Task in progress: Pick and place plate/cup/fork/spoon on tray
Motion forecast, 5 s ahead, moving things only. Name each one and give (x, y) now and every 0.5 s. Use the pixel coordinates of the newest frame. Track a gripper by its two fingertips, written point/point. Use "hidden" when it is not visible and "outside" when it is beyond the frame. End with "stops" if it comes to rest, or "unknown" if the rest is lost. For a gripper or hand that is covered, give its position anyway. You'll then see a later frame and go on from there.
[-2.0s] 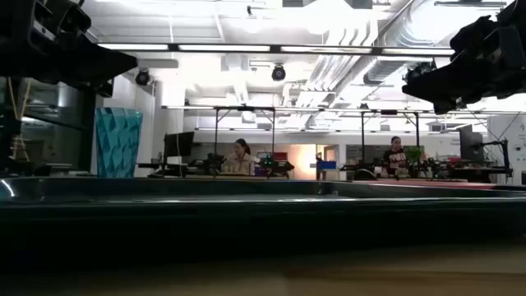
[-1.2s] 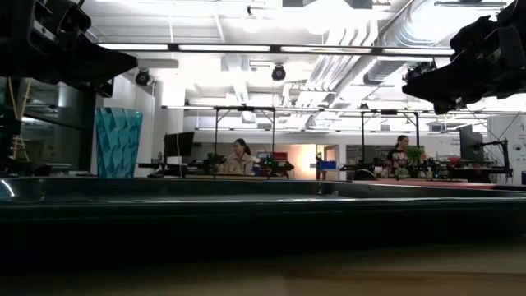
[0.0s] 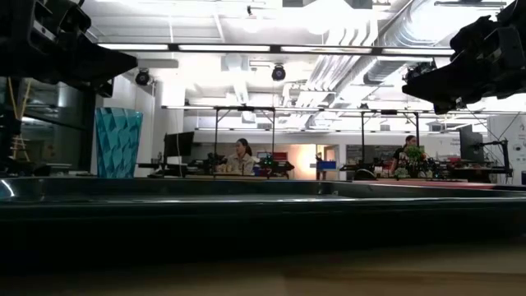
robot's right gripper: (408, 84)/(403, 89) (408, 84)/(403, 89) (408, 84)/(403, 89) (408, 84)/(403, 89) (408, 84)/(403, 89) (408, 84)/(403, 89) (408, 84)/(403, 89) (407, 52)/(402, 60) outside (327, 15)/(325, 21) (409, 139)/(409, 141)

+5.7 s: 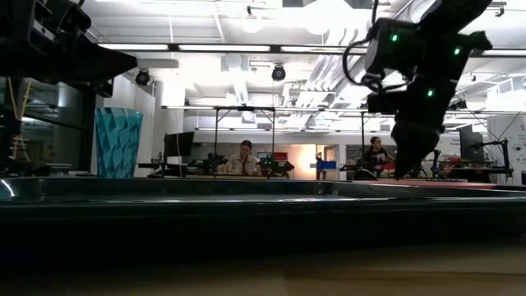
red plate: (420, 187) (420, 187) (414, 185) (382, 160) (371, 140) (376, 139) (400, 166) (420, 184) stops
robot's right gripper: (397, 177)/(401, 169) (400, 196)/(405, 184) (402, 183)/(402, 182) (373, 129)/(373, 129) (365, 86)/(365, 86) (373, 82)/(373, 82) (406, 153)/(406, 153) (413, 191)/(413, 191) (399, 184)/(400, 183) (399, 190)/(400, 178) (406, 199)/(408, 185)

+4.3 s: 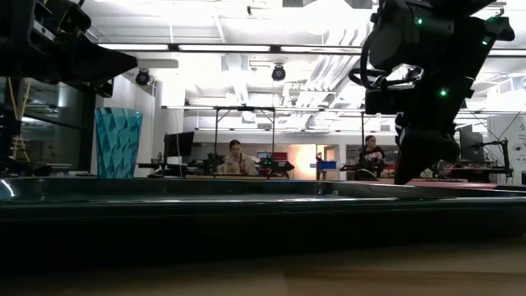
red plate: (422, 187) (422, 187) (422, 187) (392, 159) (294, 93) (225, 119) (225, 148) (224, 169) (224, 189) stops
robot's right gripper: (397, 184)/(397, 176) (401, 194)/(403, 180) (408, 196)/(409, 189) (381, 157)/(381, 157) (289, 42)/(289, 42) (283, 70)/(283, 70) (278, 123)/(278, 123) (264, 110)/(256, 114) (336, 155)/(331, 150) (334, 177)/(334, 177) (333, 189)/(333, 189)

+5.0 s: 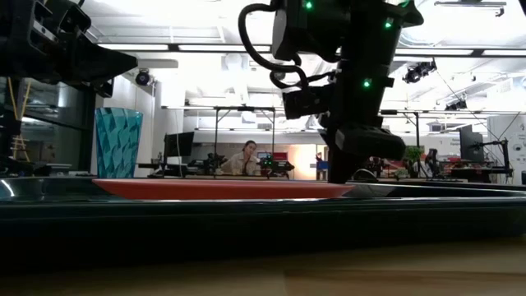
metal fork: hidden hidden hidden hidden hidden hidden hidden hidden (456, 128) (425, 136) (386, 148)
robot's right gripper: (333, 189)/(333, 189) (328, 188)/(328, 188) (450, 119)/(450, 119) outside outside outside outside outside (407, 125)/(407, 125) (389, 125)/(389, 125) (348, 140)/(348, 140)

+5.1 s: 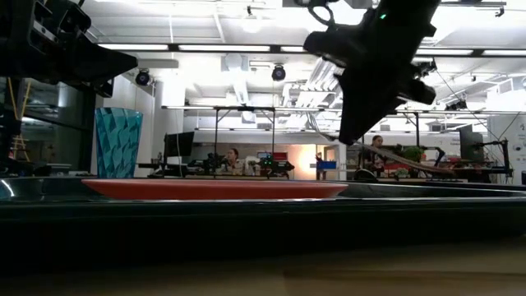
red plate: (215, 189) (215, 189) (215, 189) (215, 189) (202, 189) (185, 190) (171, 190) stops
metal fork: (378, 150) (362, 178) (367, 191) (366, 198) stops
robot's left gripper: (135, 62)/(135, 62) (135, 64)/(135, 64) (135, 64)/(135, 64) (135, 64)/(135, 64) (135, 65)/(135, 65) (135, 66)/(135, 66) (135, 66)/(135, 66) (135, 66)/(135, 66) (135, 66)/(135, 66) (137, 45)/(137, 45) (144, 52)/(149, 48)
robot's right gripper: (345, 142)/(345, 142) (346, 177)/(346, 177) (352, 189)/(355, 189) (341, 179)/(354, 181) (344, 184)/(345, 184) (326, 190)/(326, 190) (304, 184)/(304, 184) (270, 105)/(270, 105) (263, 120)/(266, 120) (300, 97)/(302, 99) (303, 99)/(305, 102)

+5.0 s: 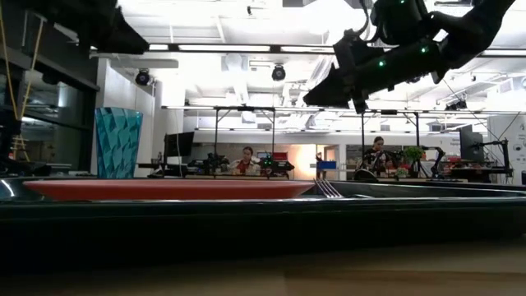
blue faceted cup: (118, 146) (118, 146) (118, 146) (125, 115) (131, 83) (67, 76) (52, 103) (41, 119) stops
robot's left gripper: (144, 52)/(149, 48) (133, 101)/(144, 100) (117, 117)/(128, 117) (111, 122)/(112, 122) (129, 56)/(129, 56) (40, 30)/(39, 30) (30, 51)/(30, 51) (18, 72)/(18, 72) (23, 72)/(16, 70) (33, 60)/(0, 44) outside
robot's right gripper: (303, 99)/(305, 102) (302, 109)/(304, 112) stops

